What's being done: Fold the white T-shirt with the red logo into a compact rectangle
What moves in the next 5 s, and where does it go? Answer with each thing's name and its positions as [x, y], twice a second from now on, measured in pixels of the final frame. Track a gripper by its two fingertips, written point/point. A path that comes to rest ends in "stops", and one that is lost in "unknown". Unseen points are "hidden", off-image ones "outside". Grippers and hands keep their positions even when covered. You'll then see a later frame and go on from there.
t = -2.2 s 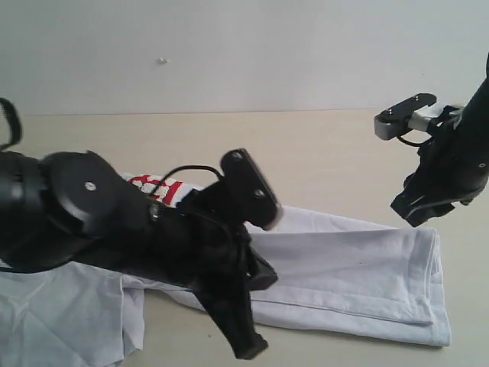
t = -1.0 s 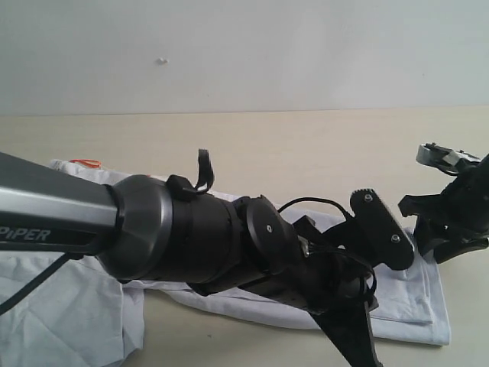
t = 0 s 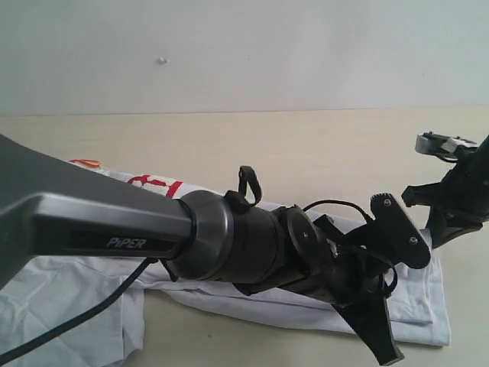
robot's left gripper: [384, 293]/[384, 294] [391, 310]/[391, 310] [386, 303]/[386, 304] [360, 325]/[361, 326] [392, 306]/[392, 307] [386, 251]/[386, 252] [284, 176]/[285, 177] [256, 161]/[256, 162] [244, 162]/[245, 163] [244, 161]/[245, 162] [245, 157]/[245, 157]
robot's right gripper: [427, 242]/[427, 242] [418, 250]/[418, 250] [417, 244]/[417, 244] [418, 241]/[419, 241] [417, 223]/[420, 223] [424, 254]/[450, 258] [435, 252]/[455, 240] [446, 264]/[460, 247] [429, 275]/[439, 255] [425, 279]/[433, 257] [430, 276]/[431, 271]

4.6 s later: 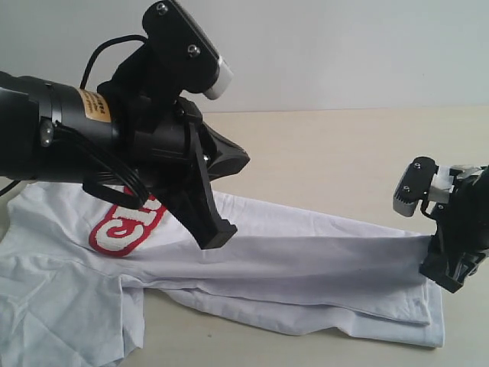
white T-shirt with red logo: [200, 265] [205, 261] [210, 258] stops
robot's left gripper: [244, 161]/[245, 162] [244, 156]/[245, 156] [238, 168]/[238, 169] [237, 170]/[237, 171] [232, 190]/[232, 191] [212, 213]/[212, 213] [211, 210]/[211, 210] [211, 212]/[211, 213] stops
robot's right gripper: [425, 279]/[432, 257] [432, 268]/[432, 267] [433, 195]/[433, 194] [424, 162]/[429, 143] [414, 182]/[431, 174] [399, 225]/[425, 216] [378, 223]/[398, 213] [389, 230]/[391, 229] [381, 226]/[403, 217] [384, 215]/[387, 214] [380, 197]/[402, 188]

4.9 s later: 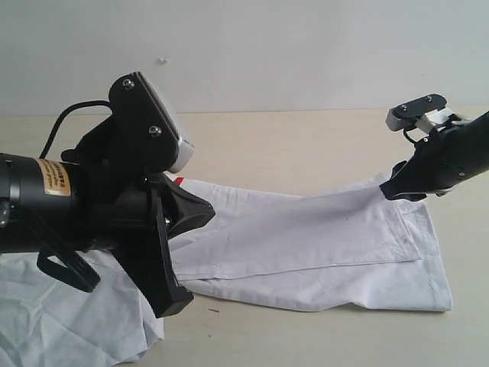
white T-shirt with red logo: [210, 255] [210, 255] [210, 255] [212, 257] [212, 257] [212, 258] [212, 258] [212, 258] [216, 258] [226, 260] [226, 262]
robot's left gripper: [210, 214]/[211, 215] [210, 215]/[210, 215] [210, 215]/[210, 215] [210, 215]/[210, 216] [209, 219]/[209, 220] [207, 225]/[208, 226] [207, 227]/[207, 228] stops
robot's right gripper: [382, 197]/[403, 187] [367, 201]/[387, 193] [360, 200]/[376, 193] [424, 215]/[425, 214] [417, 214]/[419, 214] [422, 210]/[454, 205] [405, 243]/[432, 237] [381, 235]/[405, 231] [380, 190]/[381, 190] [437, 235]/[438, 235] [451, 233]/[476, 230]

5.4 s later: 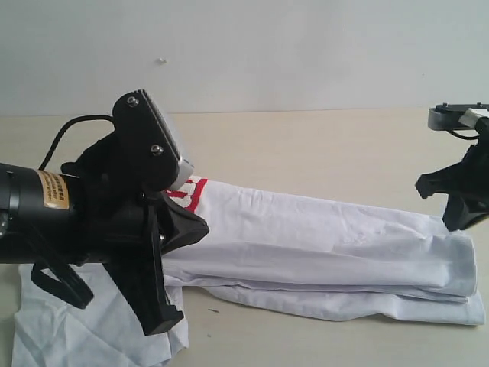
white T-shirt with red logo: [226, 262] [226, 262] [216, 240] [216, 240] [216, 240] [216, 240] [216, 240] [216, 240] [233, 225] [244, 216] [244, 216]
robot's left gripper: [205, 231]/[205, 232] [142, 208]/[142, 208] [141, 258]/[142, 258] [84, 207]/[108, 211] [124, 242]/[153, 256] [174, 335]/outside [152, 325]/[172, 361] [161, 337]/[163, 343] [178, 215]/[176, 221] [185, 153]/[181, 176] [167, 163]/[172, 177]
robot's right gripper: [446, 230]/[457, 229] [423, 251]/[423, 251] [402, 197]/[402, 197] [387, 161]/[409, 159] [379, 147]/[400, 147] [376, 151]/[396, 152] [368, 147]/[388, 149] [367, 147]/[387, 149] [367, 145]/[388, 147] [368, 143]/[388, 144] [369, 141]/[388, 142]

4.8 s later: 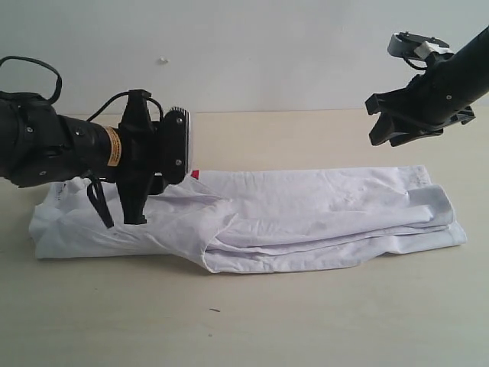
white T-shirt with red logo: [244, 216] [244, 216] [244, 216] [244, 216] [244, 217] [254, 216] [293, 208] [327, 203] [341, 208] [355, 213] [361, 216]
robot's left gripper: [177, 147]/[176, 181] [152, 219]/[153, 219] [165, 153]/[168, 156] [16, 167]/[51, 161] [36, 221]/[69, 209] [68, 217]/[75, 215] [154, 120]/[159, 116] [358, 99]/[366, 97] [397, 120]/[442, 111] [219, 69]/[246, 73] [89, 63]/[105, 63]
robot's right gripper: [368, 141]/[388, 143] [370, 142]/[386, 143] [367, 154]/[383, 155] [373, 130]/[389, 132] [369, 129]/[386, 131] [368, 129]/[385, 131] [364, 71]/[403, 82] outside/[464, 7] outside [436, 124]/[485, 126] [442, 208]/[485, 220]

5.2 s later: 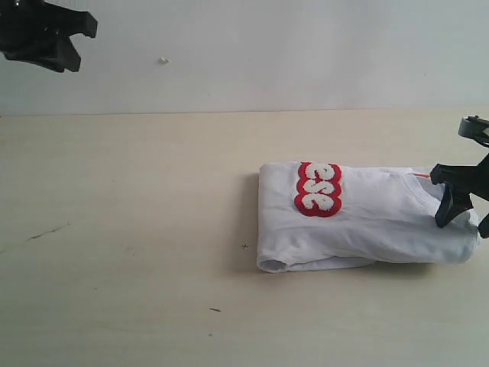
white T-shirt with red logo: [361, 216] [359, 215] [359, 215] [359, 215] [357, 210] [358, 206] [351, 208] [320, 217] [272, 224] [257, 226] [256, 226]
robot's left gripper: [64, 67]/[80, 66] [68, 69]/[83, 67] [70, 60]/[84, 59] [69, 71]/[84, 70] [68, 64]/[83, 63] [68, 59]/[83, 59] [68, 63]/[73, 63] [46, 47]/[47, 47] [42, 35]/[43, 35] [28, 15]/[28, 15] outside
robot's right gripper: [436, 223]/[478, 234] [420, 204]/[434, 207] [432, 177]/[449, 178] [434, 196]/[448, 197] [428, 152]/[430, 152] [442, 158]/[459, 152] [405, 153]/[406, 153] [330, 221]/[330, 221] [247, 232]/[248, 232] [231, 193]/[231, 193] [330, 20]/[330, 20]

